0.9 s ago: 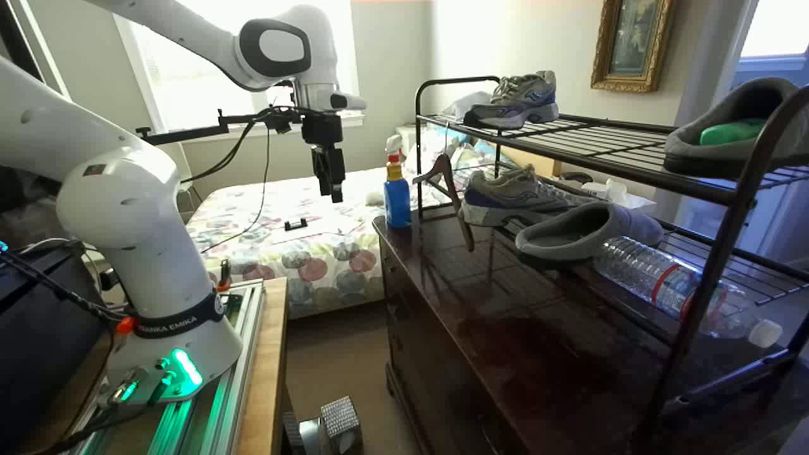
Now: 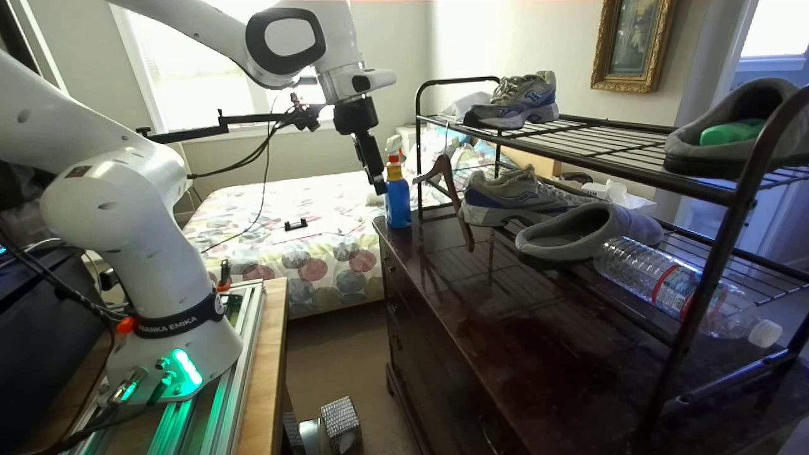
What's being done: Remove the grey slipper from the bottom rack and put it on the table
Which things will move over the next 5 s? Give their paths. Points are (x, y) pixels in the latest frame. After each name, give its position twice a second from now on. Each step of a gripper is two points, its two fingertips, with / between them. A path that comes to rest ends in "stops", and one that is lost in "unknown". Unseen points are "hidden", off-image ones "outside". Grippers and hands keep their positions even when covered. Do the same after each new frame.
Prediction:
grey slipper: (587, 234) (587, 234) (587, 234) (587, 234) (587, 234) (587, 234) (587, 234) (587, 234) (588, 235) (566, 247) (479, 244)
clear plastic water bottle: (679, 288) (679, 288) (679, 288) (679, 288) (679, 288) (679, 288) (679, 288) (680, 288) (682, 289) (693, 296) (708, 306)
gripper: (381, 193)/(375, 184) (427, 200)/(417, 191) (483, 203)/(464, 192) (500, 197)/(479, 187) (527, 213)/(502, 199) (564, 229)/(532, 213) (569, 233)/(538, 216) (554, 233)/(538, 223) (548, 232)/(547, 231) (535, 242)/(533, 241) (453, 223)/(451, 223)

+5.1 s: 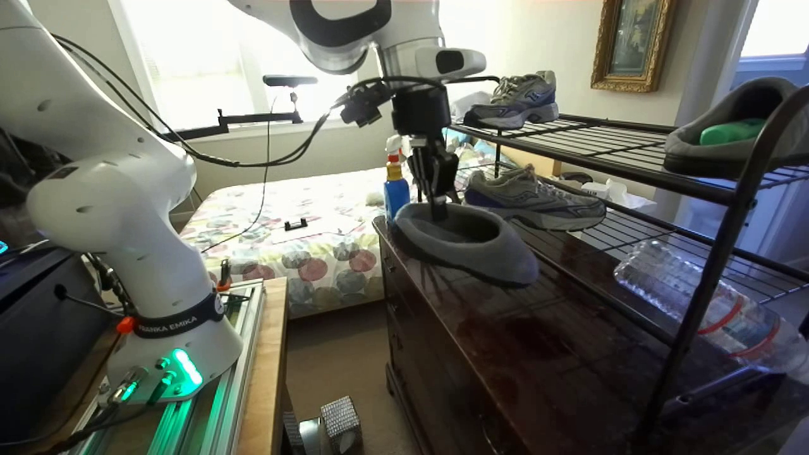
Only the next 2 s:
grey slipper: (466, 244) (438, 245) (475, 273) (526, 299) (536, 324)
gripper: (442, 219)/(440, 219) (412, 216)/(411, 216) (451, 250)/(450, 249) (502, 275)/(501, 274) (514, 284)/(509, 279)

